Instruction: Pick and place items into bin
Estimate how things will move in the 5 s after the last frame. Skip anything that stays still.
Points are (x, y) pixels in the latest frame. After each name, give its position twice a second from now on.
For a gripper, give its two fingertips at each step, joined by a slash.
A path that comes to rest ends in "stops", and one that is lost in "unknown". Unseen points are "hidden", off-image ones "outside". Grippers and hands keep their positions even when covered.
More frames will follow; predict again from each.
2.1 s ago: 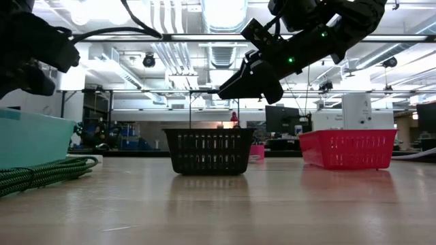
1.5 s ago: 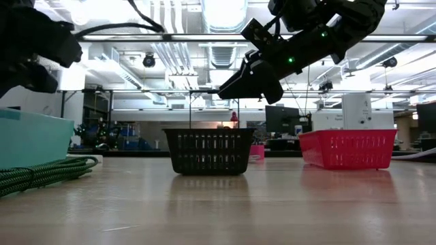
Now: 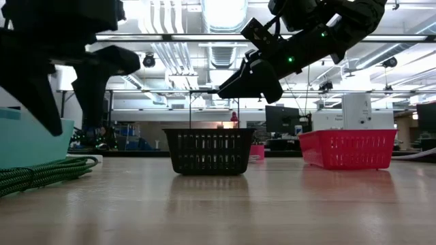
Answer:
green braided cable: (38, 176) (38, 176) (38, 176) (40, 176) (42, 176) (42, 176) (42, 176) (42, 176) (45, 180) (63, 140) (91, 68)
teal plastic bin: (31, 142) (25, 142) (20, 143) stops
robot's left gripper: (95, 127)/(63, 130) (86, 139)/(49, 145) (88, 149)/(49, 158) (90, 163)/(50, 172) (95, 155)/(55, 164) (104, 138)/(67, 147) (95, 137)/(54, 142) (81, 170)/(36, 173) (73, 171)/(58, 172) (71, 163)/(70, 163) (82, 94)/(80, 94)

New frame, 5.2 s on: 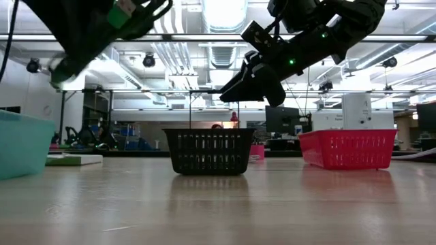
green braided cable: (102, 39) (42, 65) (15, 104) (14, 110) hidden hidden hidden hidden hidden hidden hidden
robot's left gripper: (82, 55)/(81, 55) (4, 63)/(3, 62) outside outside (42, 93)/(28, 93) (156, 80)/(151, 81) (194, 114)/(194, 111) (208, 134)/(207, 132) (208, 146)/(208, 146) (204, 146)/(204, 146) (184, 114)/(184, 114)
robot's right gripper: (220, 100)/(221, 93) (220, 99)/(220, 93) (220, 99)/(220, 93) (220, 99)/(220, 93) (219, 98)/(220, 92) (222, 102)/(222, 96) (237, 117)/(239, 110) stops

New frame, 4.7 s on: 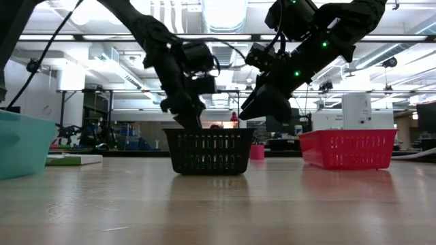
crumpled clear plastic: hidden hidden (88, 63) (10, 53) hidden hidden hidden hidden hidden hidden hidden
robot's left gripper: (199, 138)/(199, 138) (165, 92)/(165, 92) (89, 44)/(89, 44) outside outside outside (109, 50)/(105, 52) (123, 80)/(119, 82) (106, 102)/(102, 101) (86, 122)/(81, 122) (75, 143)/(69, 142)
robot's right gripper: (240, 118)/(242, 110) (240, 117)/(241, 110) (239, 117)/(241, 109) (239, 117)/(241, 109) (239, 117)/(241, 109) (239, 116)/(241, 109) (237, 114)/(239, 107) (231, 105)/(234, 98) (241, 118)/(243, 111) (244, 121)/(246, 114) (244, 122)/(246, 114)

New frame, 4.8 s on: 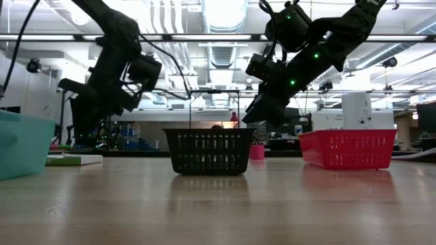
white and green card reader box: (73, 159) (74, 159) (74, 159) (75, 159) (74, 159) (74, 160) (82, 153) (114, 128) (172, 106) (188, 97) (204, 88)
robot's left gripper: (82, 133)/(76, 132) (77, 147)/(70, 147) (74, 153)/(68, 153) (81, 147)/(75, 147) (74, 153)/(68, 154) (74, 159)/(73, 159) (89, 151)/(89, 151) (123, 113)/(123, 113) (168, 98)/(168, 98) (184, 85)/(184, 85) (207, 75)/(207, 75)
robot's right gripper: (244, 122)/(246, 114) (244, 122)/(246, 114) (244, 122)/(246, 114) (244, 122)/(246, 114) (244, 122)/(246, 114) (244, 122)/(246, 114) (244, 122)/(246, 114) (242, 118)/(245, 112) (229, 98)/(236, 95) (221, 82)/(233, 81) (215, 64)/(227, 66)

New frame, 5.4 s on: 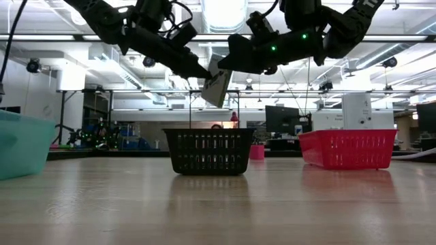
white and green card reader box: (217, 81) (222, 78) (219, 82) (214, 81) (218, 86) (221, 96) (217, 108) (217, 120) (217, 130) (213, 154) (213, 154)
robot's left gripper: (209, 74)/(209, 74) (212, 71)/(212, 72) (200, 73)/(202, 75) (181, 59)/(183, 59) (174, 71)/(175, 70) (174, 72)/(175, 71) (173, 73)/(175, 73) (173, 74)/(175, 73) (173, 74)/(175, 73) (173, 75)/(174, 75) (171, 78)/(174, 76)
robot's right gripper: (218, 67)/(228, 68) (223, 68)/(225, 69) (222, 75)/(223, 75) (216, 71)/(216, 71) (220, 75)/(220, 75) (224, 83)/(223, 83) (219, 96)/(218, 95) (220, 101)/(219, 95) (219, 98)/(217, 89) (212, 60)/(211, 56) (229, 24)/(226, 24)

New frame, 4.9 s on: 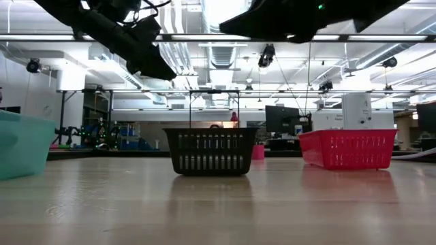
flat white box: hidden hidden hidden hidden hidden hidden hidden (422, 191) (371, 154) (274, 95) (233, 76)
robot's left gripper: (172, 77)/(174, 75) (167, 87)/(169, 86) (167, 87)/(169, 86) (167, 87)/(169, 86) (166, 89)/(169, 87) (166, 89)/(169, 87) (166, 89)/(169, 87) (167, 91)/(169, 90) stops
robot's right gripper: (221, 30)/(219, 29) (301, 18)/(284, 20) outside/(417, 92) outside outside outside outside (421, 190)/(421, 189) (331, 133)/(330, 133) (260, 80)/(260, 80) (225, 66)/(225, 66)

